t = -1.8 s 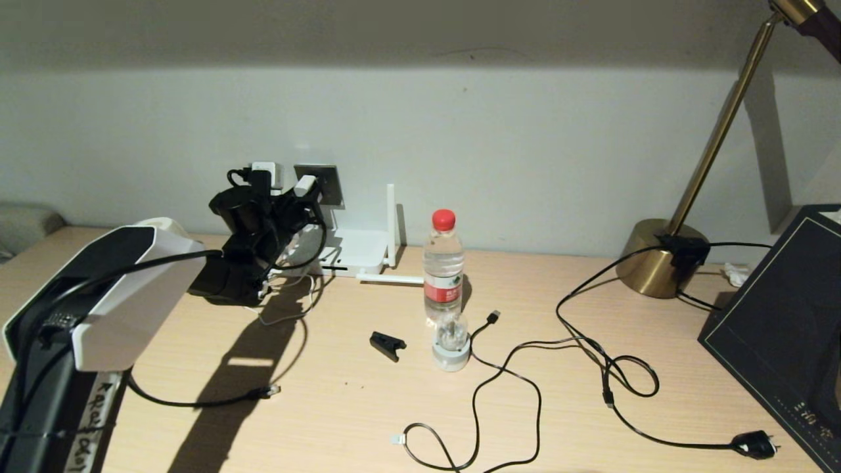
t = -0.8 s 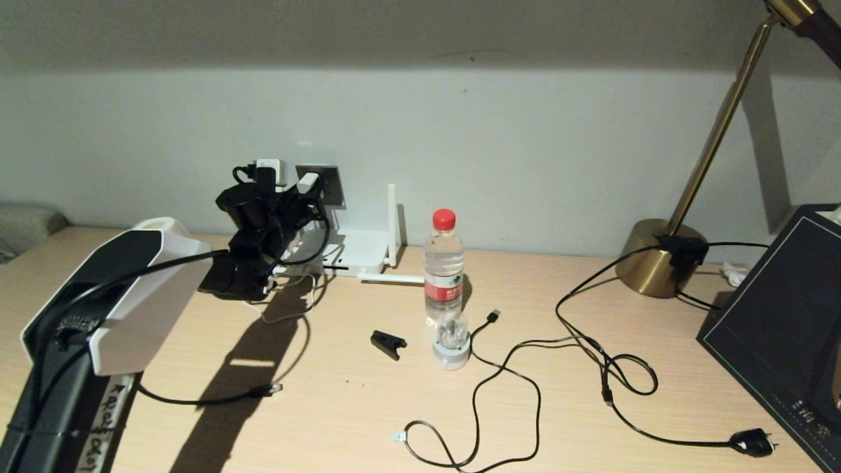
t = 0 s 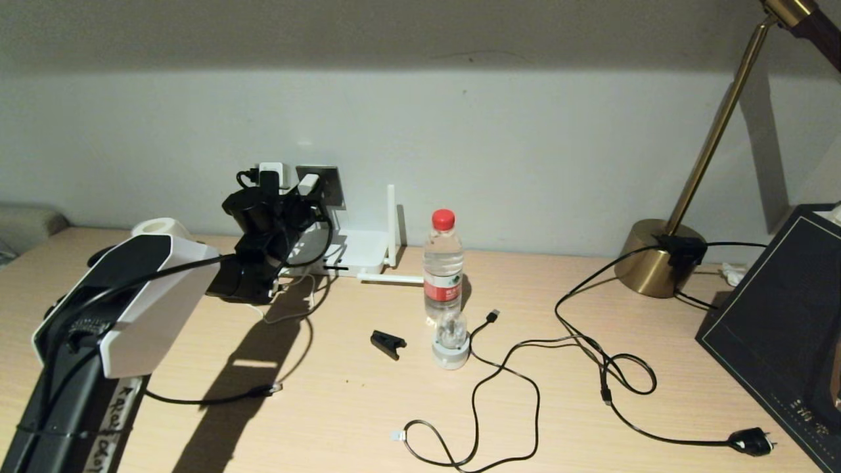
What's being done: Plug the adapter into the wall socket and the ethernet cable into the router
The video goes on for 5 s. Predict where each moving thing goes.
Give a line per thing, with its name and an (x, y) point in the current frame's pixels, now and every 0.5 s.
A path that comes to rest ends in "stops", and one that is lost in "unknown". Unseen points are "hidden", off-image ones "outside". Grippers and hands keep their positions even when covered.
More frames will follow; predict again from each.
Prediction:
white power adapter: (310, 191) (310, 191) (309, 189) (309, 189) (309, 189) (309, 189) (310, 189) (310, 192) (311, 202) (312, 211) (324, 235)
robot's left gripper: (319, 184) (317, 184) (316, 181) (316, 179) (316, 178) (317, 179) (319, 181) (319, 181) (319, 181) (317, 176) (322, 205)

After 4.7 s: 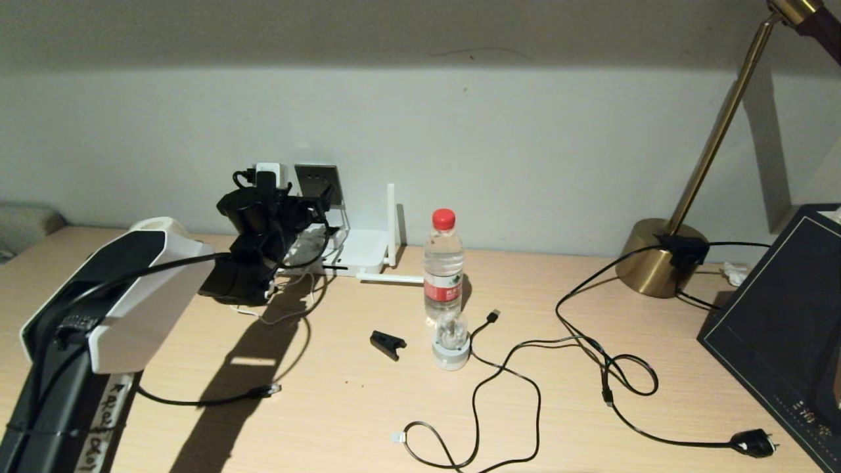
white power adapter: (313, 214) (328, 243) (326, 242) (324, 242) (323, 242) (317, 222) (307, 260) (298, 319) (298, 336) stops
robot's left gripper: (319, 180) (323, 210) (329, 226) (330, 229) (331, 232) (324, 212) (301, 232) (288, 306) (276, 323) (288, 318) (296, 328)

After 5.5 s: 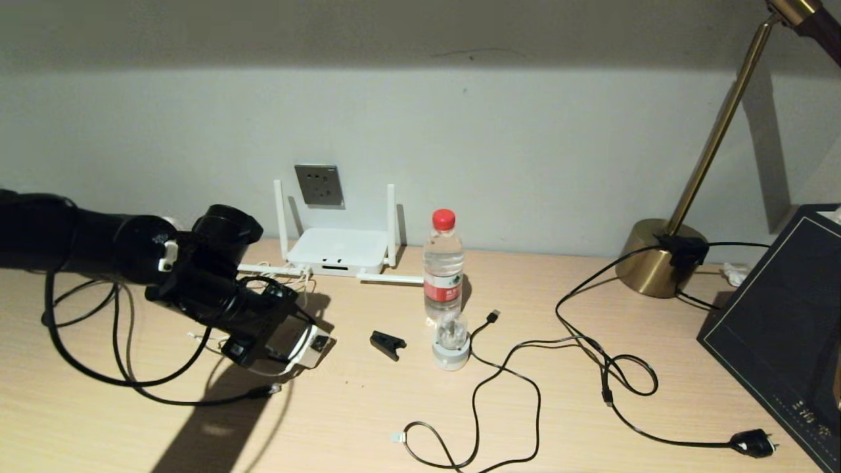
robot's left gripper: (298, 328) (298, 331) (298, 331) (296, 323) (287, 305) (307, 270) (311, 261) (309, 268) (325, 287) (309, 309) (309, 325)

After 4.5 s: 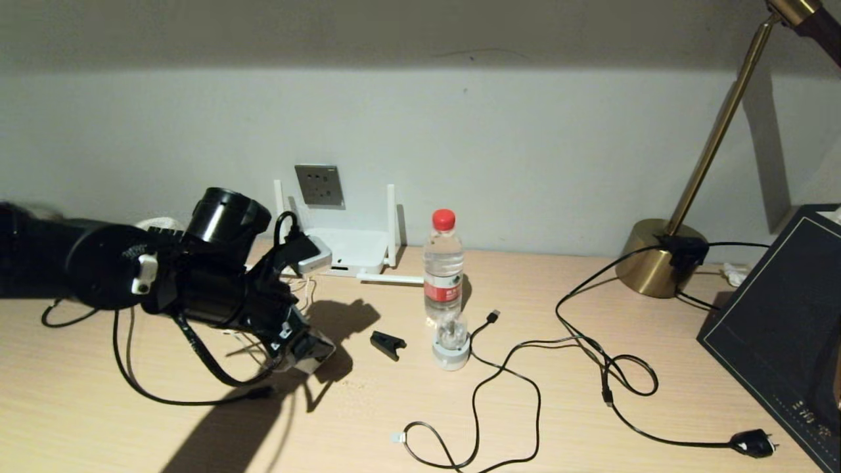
white power adapter: (311, 351) (311, 351) (311, 351) (311, 351) (311, 351) (312, 351) (313, 350) (314, 350) (314, 301) (302, 248) (292, 229)
robot's left gripper: (309, 311) (309, 326) (313, 335) (315, 338) (311, 342) (316, 339) (314, 337) (315, 337) (321, 280) (303, 235) (297, 223)

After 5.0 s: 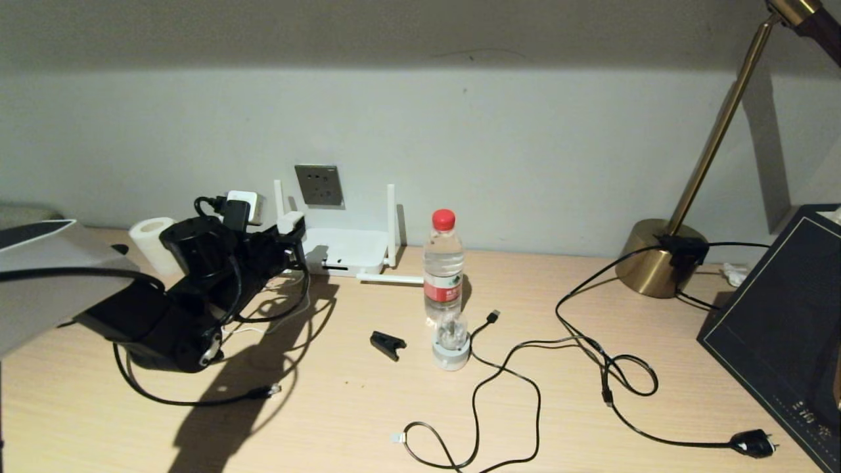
white power adapter: (292, 229) (299, 220) (302, 205) (301, 203) (301, 202) (303, 200) (305, 197) stops
robot's left gripper: (297, 223) (307, 214) (310, 198) (309, 197) (310, 195) (312, 192) (313, 190) (316, 191) stops

